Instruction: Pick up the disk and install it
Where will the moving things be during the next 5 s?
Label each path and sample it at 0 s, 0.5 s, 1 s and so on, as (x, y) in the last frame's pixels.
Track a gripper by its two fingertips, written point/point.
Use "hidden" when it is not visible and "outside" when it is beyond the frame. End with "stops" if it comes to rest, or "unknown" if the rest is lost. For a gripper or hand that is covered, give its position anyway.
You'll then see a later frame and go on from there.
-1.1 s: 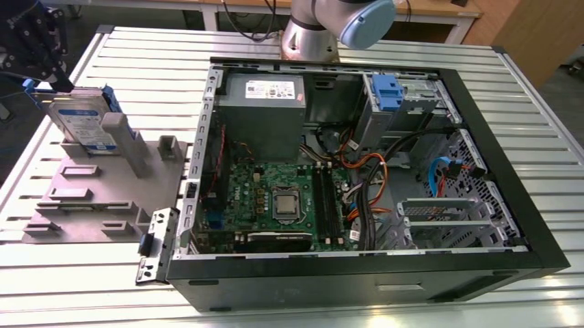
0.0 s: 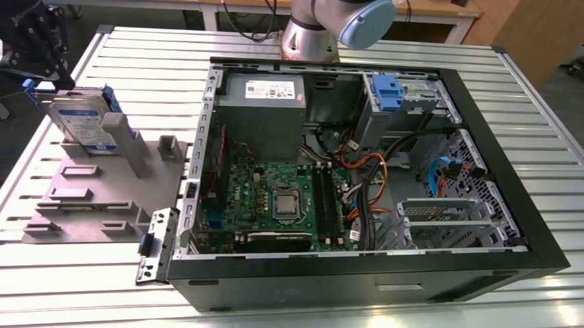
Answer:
gripper: (71, 88)/(71, 88) (72, 88)/(71, 88) (71, 87)/(71, 88) (72, 87)/(71, 88) (74, 83)/(68, 92) (77, 77)/(64, 96) (78, 75)/(62, 97) (80, 79)/(65, 101) (83, 83)/(68, 105) (85, 88)/(71, 110) (87, 92)/(73, 114)

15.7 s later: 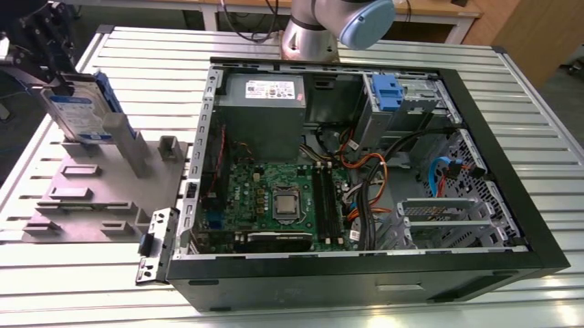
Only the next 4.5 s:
hard disk in blue caddy: (81, 108) (79, 104) (76, 100) (74, 96) (72, 93) (71, 92) (70, 90) (68, 86) (65, 80) (63, 76)
gripper: (78, 83)/(70, 95) (75, 79)/(68, 91) (72, 74)/(64, 86) (69, 69)/(61, 80) (66, 65)/(58, 76) (66, 64)/(58, 76) (65, 63)/(57, 74) (62, 57)/(53, 69) (57, 50)/(49, 62) (53, 43)/(44, 55)

